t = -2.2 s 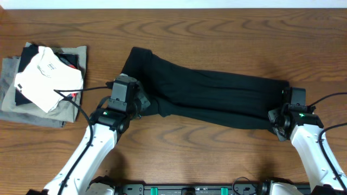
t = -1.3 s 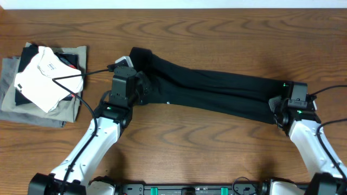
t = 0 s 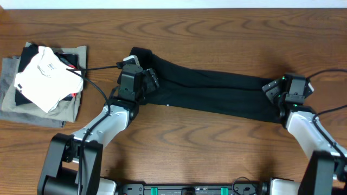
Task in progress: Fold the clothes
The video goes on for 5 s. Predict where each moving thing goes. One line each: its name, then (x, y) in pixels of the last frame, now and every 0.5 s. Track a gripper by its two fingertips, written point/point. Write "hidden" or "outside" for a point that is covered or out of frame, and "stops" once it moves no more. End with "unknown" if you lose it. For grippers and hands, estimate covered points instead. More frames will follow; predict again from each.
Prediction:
robot's left gripper: (139, 75)/(155, 70) (135, 86)/(153, 79) (167, 98)/(178, 91) (170, 95)/(179, 88) (174, 88)/(177, 85) (172, 75)/(172, 75) (166, 76)/(179, 73) (149, 79)/(154, 78) (161, 93)/(162, 93) (166, 80)/(166, 80) (161, 81)/(161, 80)
robot's right gripper: (273, 85)/(285, 104) (273, 74)/(288, 87) (256, 82)/(270, 92) (256, 83)/(269, 94) (257, 85)/(269, 95) (257, 86)/(269, 96) (257, 88)/(269, 97) stops

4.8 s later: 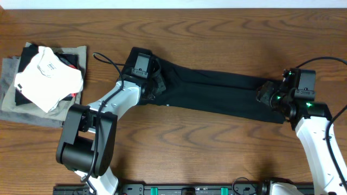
robot's left gripper: (162, 86)/(163, 86) (151, 72)/(151, 72) (146, 71)/(147, 71) (156, 82)/(156, 82) (159, 78)/(159, 78) (156, 67)/(156, 67) (150, 58)/(155, 58) (143, 52)/(149, 52) (149, 72)/(150, 71) (152, 60)/(153, 60) (150, 64)/(154, 63)

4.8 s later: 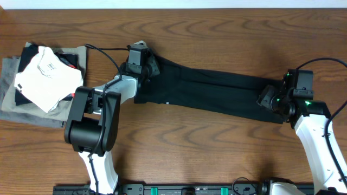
black garment: (197, 89) (197, 89) (197, 89) (188, 90) (185, 91) (184, 91) (184, 91) (184, 91) (190, 91) (194, 91) (194, 91)
robot's left gripper: (152, 61)/(155, 61) (142, 70)/(148, 69) (144, 88)/(149, 86) (131, 95)/(136, 93) (125, 98)/(130, 95) (131, 87)/(131, 87) (141, 90)/(141, 90) (134, 89)/(137, 88) (129, 89)/(137, 86) (114, 77)/(134, 70) (111, 79)/(135, 70)
robot's right gripper: (260, 95)/(272, 103) (260, 96)/(272, 104) (260, 97)/(272, 105) (257, 103)/(268, 111) (257, 104)/(260, 105) (251, 97)/(251, 97) (248, 98)/(248, 98) (253, 94)/(253, 94) (269, 93)/(269, 93) (296, 87)/(299, 90) (289, 90)/(309, 104)

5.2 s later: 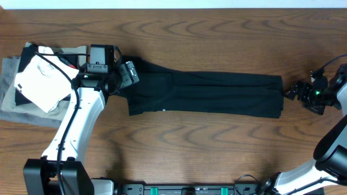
black garment: (194, 91) (194, 91) (194, 91) (194, 91) (196, 91) (207, 93) (214, 93) (206, 92) (204, 92) stops
robot's right gripper: (284, 93)/(303, 105) (280, 95)/(295, 104) (278, 91)/(287, 100) (273, 96)/(276, 101) (277, 100)/(277, 100) (301, 104)/(301, 104) (288, 92)/(288, 92) (264, 91)/(264, 91) (251, 91)/(251, 91) (241, 92)/(251, 94) (263, 76)/(273, 78)

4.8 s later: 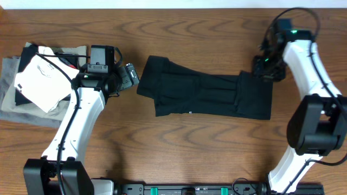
black garment: (202, 92) (202, 92) (202, 92) (202, 92) (202, 92) (202, 92) (204, 93) (218, 95) (232, 98) (229, 98) (224, 98)
robot's right gripper: (250, 80)/(263, 82) (262, 77)/(265, 78) (239, 90)/(239, 90) (240, 88)/(244, 90) (276, 85)/(288, 89) (270, 98)/(279, 103) (259, 97)/(265, 102) (262, 101)/(262, 101) (293, 106)/(293, 106) (290, 104)/(290, 104) (270, 101)/(270, 101)

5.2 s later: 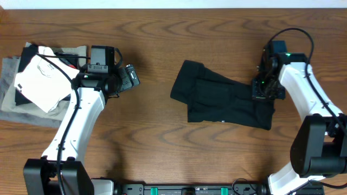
robot's right gripper: (260, 100)/(260, 100) (242, 98)/(250, 98) (256, 94)/(256, 94) (238, 114)/(238, 114) (237, 108)/(237, 108) (260, 104)/(260, 104) (239, 124)/(239, 124) (251, 83)/(251, 83) (246, 78)/(246, 78) (239, 83)/(239, 83) (253, 82)/(253, 82)

